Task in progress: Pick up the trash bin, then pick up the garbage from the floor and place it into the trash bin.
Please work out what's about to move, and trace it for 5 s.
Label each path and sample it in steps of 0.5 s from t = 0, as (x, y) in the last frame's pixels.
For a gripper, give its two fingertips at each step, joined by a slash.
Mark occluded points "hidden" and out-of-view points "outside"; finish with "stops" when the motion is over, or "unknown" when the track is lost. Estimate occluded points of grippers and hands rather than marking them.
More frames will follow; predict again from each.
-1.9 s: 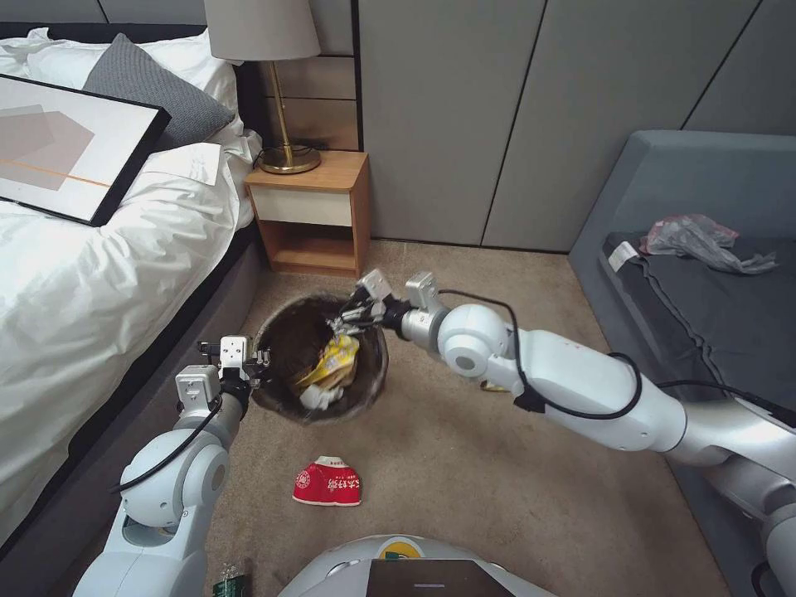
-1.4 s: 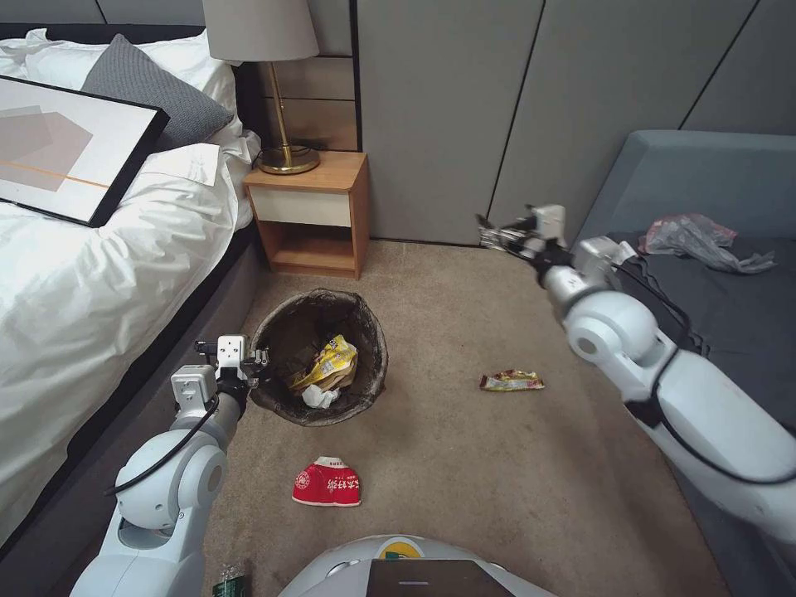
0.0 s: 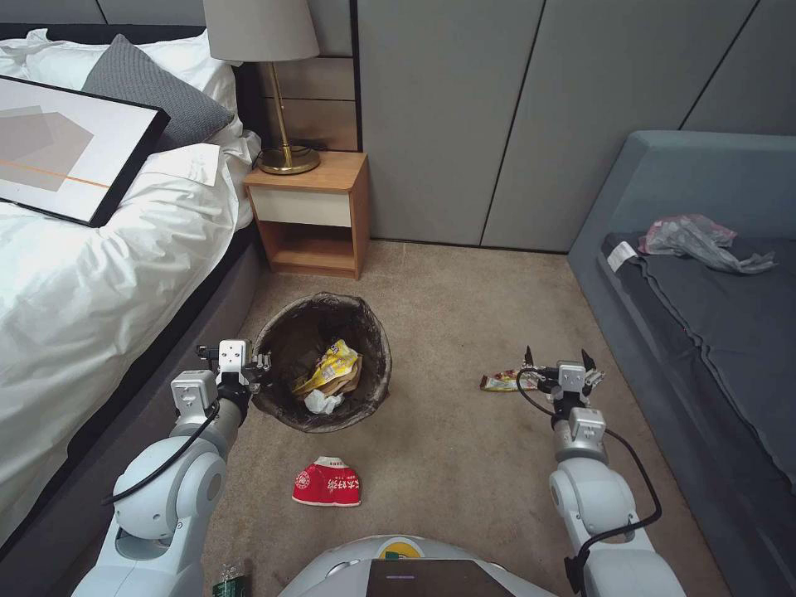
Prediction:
long gold snack wrapper: (512, 382) (512, 382) (512, 382) (512, 382) (512, 382) (512, 382) (512, 382) (512, 382) (512, 381) (511, 381) (491, 342)
robot's right gripper: (586, 350)/(532, 345) (539, 328)/(499, 317) (524, 346)/(486, 334) (538, 369)/(504, 350) (535, 388)/(506, 363) (527, 393)/(501, 368) (522, 391)/(496, 365) (519, 398)/(495, 373) (509, 393)/(492, 377) (505, 382)/(501, 379) (514, 364)/(514, 364)

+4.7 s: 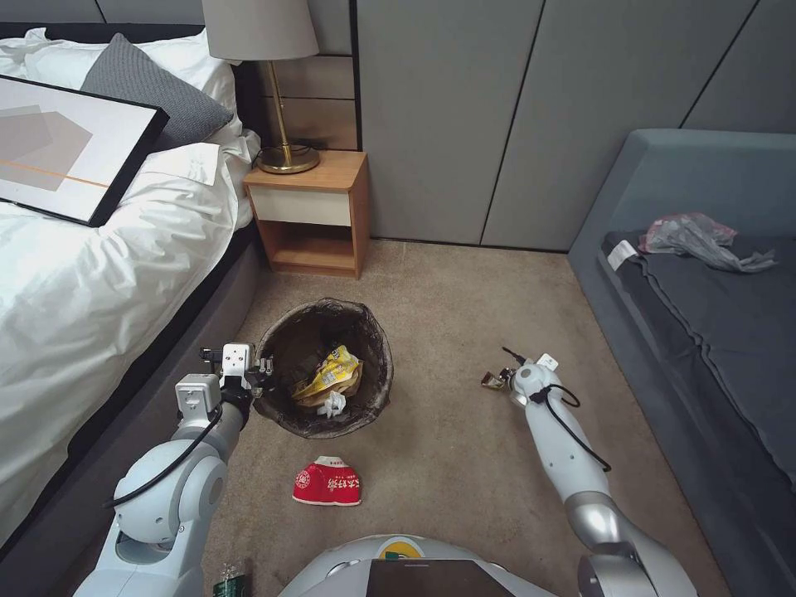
long gold snack wrapper: (511, 381) (478, 316) (445, 251) (356, 265) (310, 321) (322, 339) (307, 357) (304, 362) stops
robot's right gripper: (507, 378)/(506, 378) (523, 326)/(523, 325) (487, 246)/(487, 246) (354, 266)/(353, 266) (304, 344)/(303, 344) (331, 351)/(327, 355) (339, 311)/(313, 333) (356, 279)/(313, 309) (466, 180)/(413, 197) (643, 287)/(576, 282) (618, 297)/(556, 291)

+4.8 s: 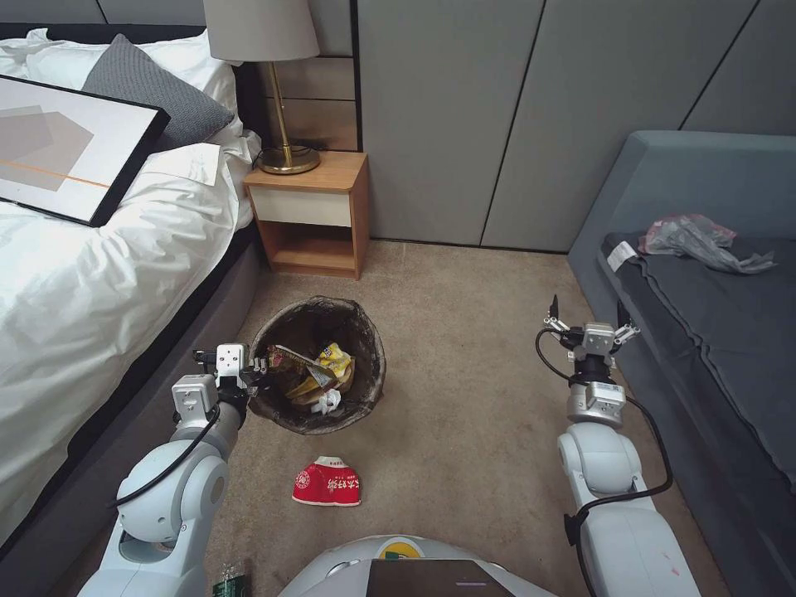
crushed red and white paper cup: hidden hidden (391, 371) (409, 372) (437, 375) (459, 378) stops
flattened red paper cup: (327, 483) (328, 483) (350, 476) (374, 471) (395, 471) (413, 471) stops
robot's right gripper: (624, 299)/(561, 294) (615, 295)/(554, 291) (605, 292)/(545, 289) (601, 291)/(542, 290) (601, 293)/(542, 291) (599, 298)/(540, 297) (492, 288)/(455, 295) (466, 319)/(433, 326) (474, 345)/(440, 354) (467, 363)/(434, 373) (470, 373)/(446, 381)

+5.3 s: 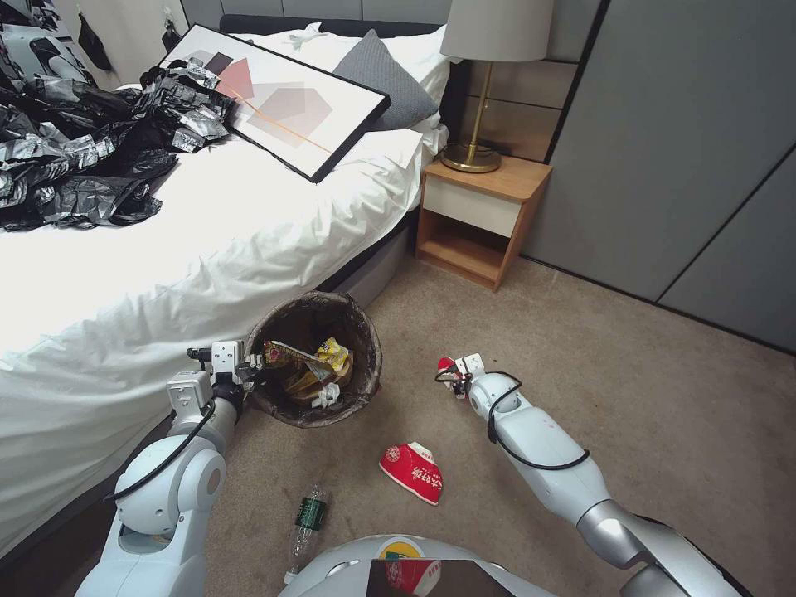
crushed red and white paper cup: (458, 378) (461, 354) (464, 330) (393, 274) (321, 313) (330, 347) (329, 361) (326, 375) stops
robot's right gripper: (465, 376)/(453, 379) (458, 377)/(456, 377) (473, 340)/(470, 340) (411, 245)/(408, 246) (331, 332)/(328, 334) (355, 344)/(352, 347) (369, 321)/(344, 336) (416, 223)/(368, 238) (628, 217)/(563, 217) (614, 324)/(556, 315) (603, 307)/(547, 299)

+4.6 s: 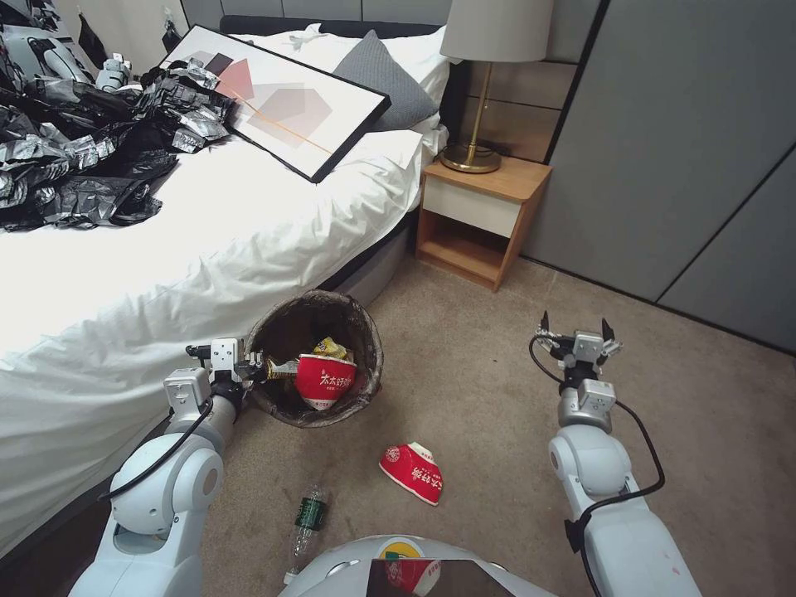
flattened red paper cup: (413, 471) (422, 474) (430, 477) (433, 476) (432, 456) (425, 399) (423, 377) stops
robot's right gripper: (609, 322)/(552, 313) (601, 307)/(545, 299) (600, 305)/(545, 297) (593, 309)/(539, 301) (590, 312)/(536, 304) (589, 309)/(535, 303) (580, 289)/(527, 290) (574, 285)/(521, 285) (577, 285)/(524, 286) (576, 287)/(522, 288) (555, 300)/(507, 302)

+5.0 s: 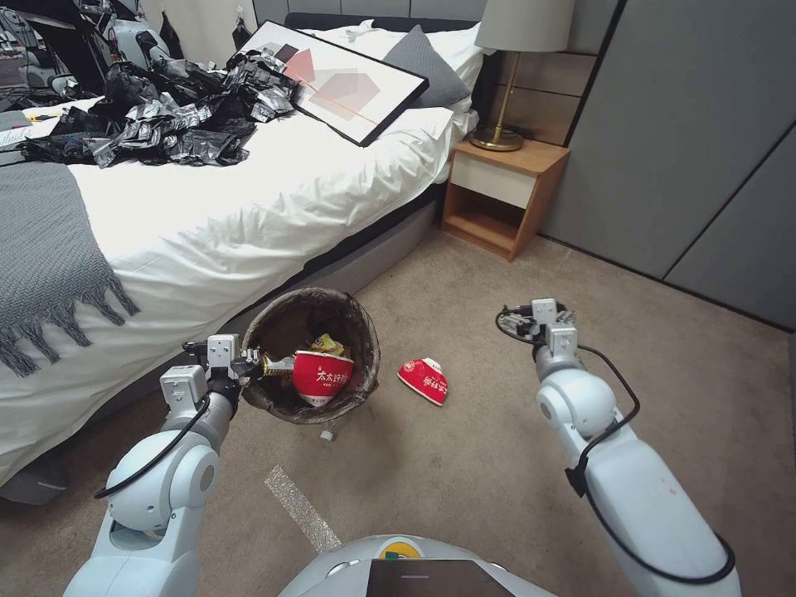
flattened red paper cup: (424, 381) (424, 381) (424, 381) (424, 381) (424, 381) (424, 381) (424, 380) (424, 375) (428, 372) (439, 316) (402, 250)
robot's right gripper: (555, 300)/(507, 302) (499, 321)/(461, 331) (481, 331)/(447, 346) (452, 338)/(421, 355) (440, 348)/(411, 363) (450, 356)/(421, 370) (445, 356)/(418, 369) (438, 364)/(427, 370) (433, 364)/(430, 365) (450, 303)/(446, 305) (414, 236)/(409, 239)

